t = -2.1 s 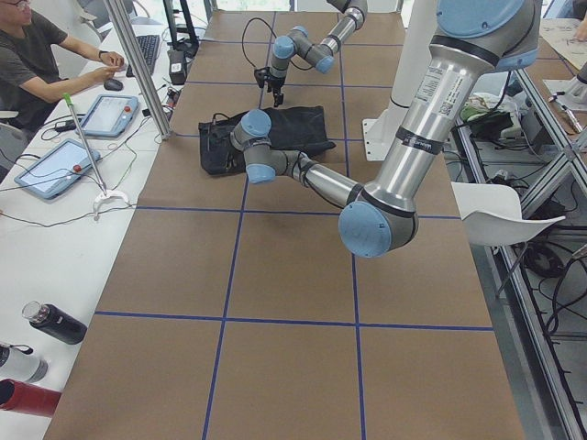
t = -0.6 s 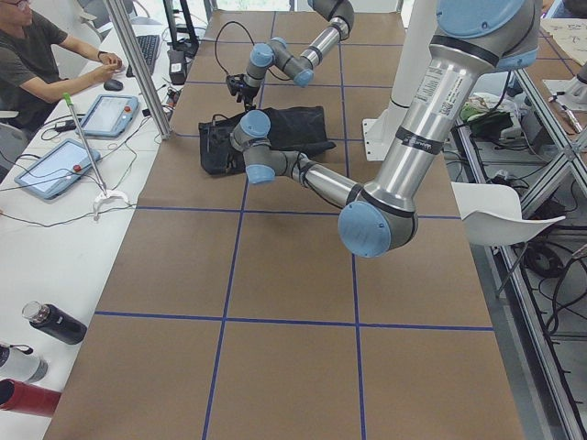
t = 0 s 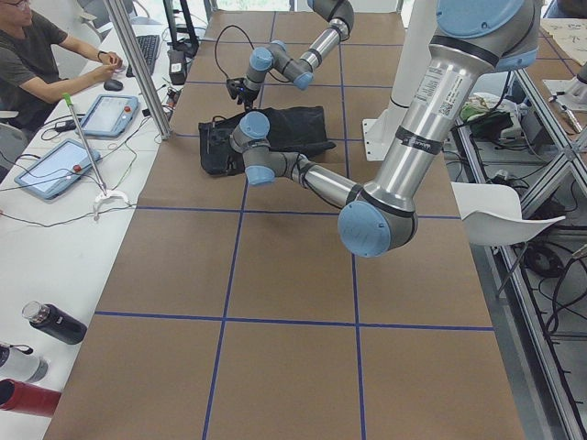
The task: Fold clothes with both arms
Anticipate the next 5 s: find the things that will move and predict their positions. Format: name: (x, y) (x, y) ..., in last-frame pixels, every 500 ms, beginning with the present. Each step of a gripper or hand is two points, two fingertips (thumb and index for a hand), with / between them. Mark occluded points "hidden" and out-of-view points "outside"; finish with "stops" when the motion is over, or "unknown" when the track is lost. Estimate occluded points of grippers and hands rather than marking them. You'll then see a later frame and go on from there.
robot's left gripper: (227, 170)/(227, 147) (228, 169)/(228, 146) (227, 167)/(228, 145) (227, 166)/(228, 143) (227, 163)/(227, 140) (228, 157)/(229, 134) (250, 142)/(250, 118) (280, 144)/(275, 121) (313, 147)/(304, 127) (330, 154)/(321, 135) (333, 154)/(325, 137)
robot's right gripper: (247, 120)/(241, 105) (248, 121)/(242, 106) (249, 120)/(243, 105) (244, 113)/(239, 98) (240, 100)/(235, 87) (234, 96)/(230, 85) (242, 94)/(239, 85) (258, 85)/(260, 80) (268, 82)/(272, 78) (274, 83)/(278, 80) (275, 83)/(280, 80)

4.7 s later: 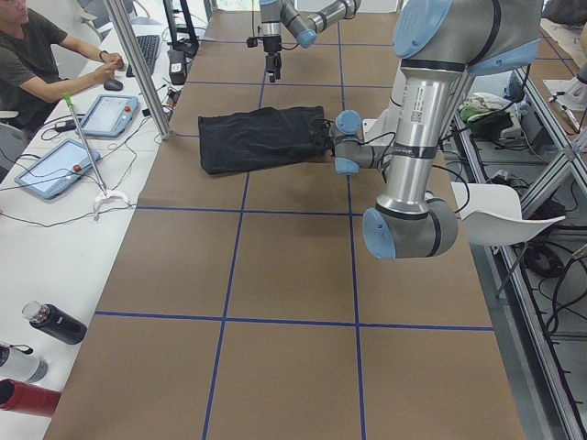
robot's left gripper: (333, 154)/(324, 136) (332, 152)/(326, 140) (329, 148)/(327, 144) (326, 145)/(325, 145) stops
robot's right gripper: (274, 83)/(279, 80) (275, 83)/(280, 80) (276, 84)/(281, 80) (284, 94)/(290, 90) (300, 108)/(305, 101) (310, 109)/(315, 100) (313, 110)/(316, 100) (318, 113)/(320, 103) stops

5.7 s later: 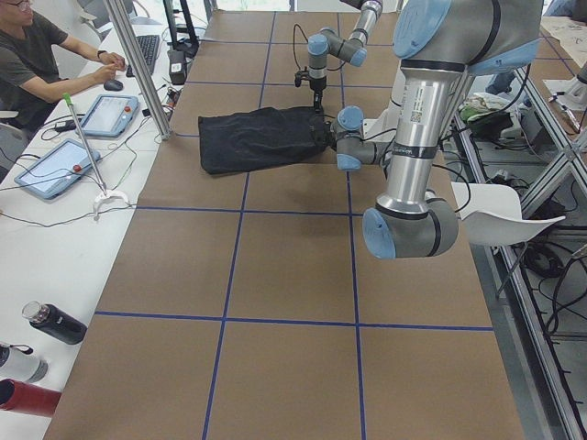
black shirt: (263, 139) (264, 139) (264, 139) (273, 138) (289, 137) (288, 137) (288, 137) (281, 137) (273, 137) (267, 140) (264, 142)
robot's left gripper: (328, 142)/(328, 142) (328, 142)/(328, 141) (328, 142)/(328, 142) (335, 143)/(335, 143) (354, 139)/(354, 138) (363, 133)/(363, 133) (338, 129)/(338, 128) (292, 126)/(292, 126) (260, 143)/(260, 142) (247, 151)/(247, 150) (238, 151)/(238, 151)
robot's right gripper: (319, 114)/(320, 108) (319, 113)/(320, 111) (320, 111)/(320, 110) (331, 107)/(331, 106) (353, 99)/(353, 99) (357, 95)/(357, 95) (328, 84)/(328, 84) (294, 82)/(294, 81) (270, 91)/(270, 91) (257, 100)/(258, 100) (252, 104)/(252, 104)

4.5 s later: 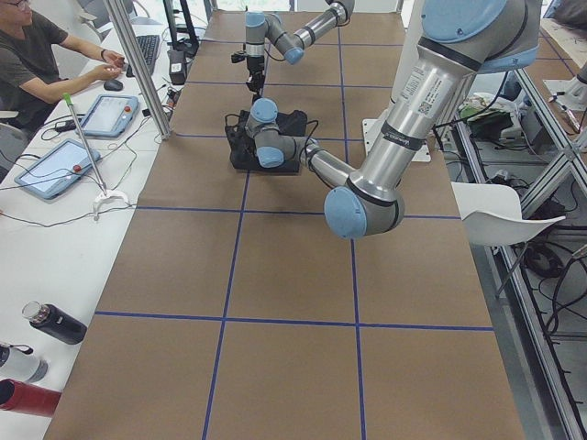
black shirt: (267, 140) (264, 142) (261, 144) (258, 146) stops
robot's left gripper: (248, 150)/(248, 150) (239, 151)/(239, 151) (226, 151)/(225, 148) (218, 159)/(209, 139) (213, 160)/(205, 140) (212, 162)/(205, 141) (213, 165)/(206, 144) stops
robot's right gripper: (258, 99)/(258, 99) (252, 104)/(252, 104) (249, 104)/(252, 102) (244, 103)/(254, 97) (249, 110)/(256, 105) (260, 120)/(258, 112) (264, 124)/(261, 117) (262, 123)/(261, 120) (259, 123)/(258, 120) (263, 126)/(261, 123) (262, 125)/(262, 125)

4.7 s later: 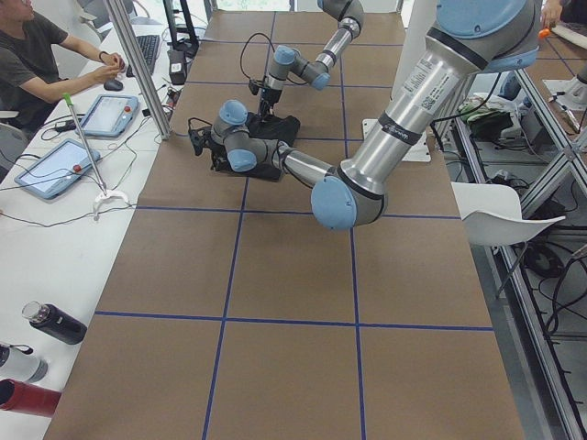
hand on the left: (114, 66)/(121, 67) (112, 65)/(120, 66) (111, 64)/(119, 65) (114, 71)/(122, 75) (117, 78)/(124, 84) (117, 79)/(125, 86) (117, 79)/(125, 86) (117, 79)/(125, 86) (117, 73)/(124, 78) (115, 66)/(123, 69) (114, 68)/(121, 70)
robot's left gripper: (213, 168)/(206, 147) (213, 167)/(206, 147) (213, 167)/(206, 146) (213, 167)/(206, 146) (210, 166)/(204, 145) (192, 184)/(194, 161) (173, 216)/(184, 193) (173, 252)/(190, 230) (188, 281)/(204, 258) (192, 309)/(213, 286) (234, 314)/(250, 287)
robot's right gripper: (263, 126)/(262, 124) (261, 123)/(261, 123) (252, 114)/(252, 114) (252, 115)/(251, 112) (247, 104)/(245, 95) (238, 72)/(239, 65) (250, 34)/(249, 24) (268, 10)/(266, 2) (282, 6)/outside (290, 7)/outside (293, 9)/(294, 2)

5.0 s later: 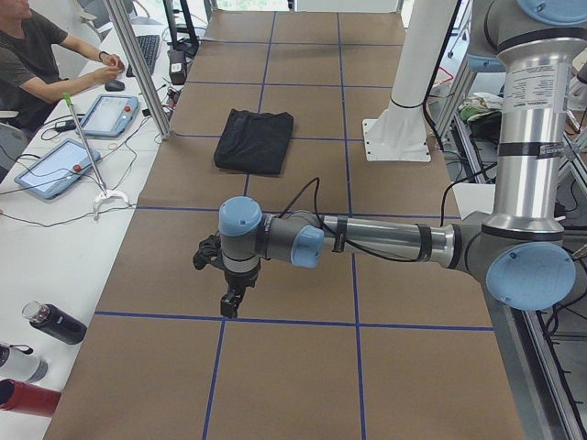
robot's left gripper: (235, 314)/(251, 287) (265, 310)/(275, 280) (262, 316)/(272, 286) (261, 318)/(272, 288) (259, 317)/(270, 287) stops

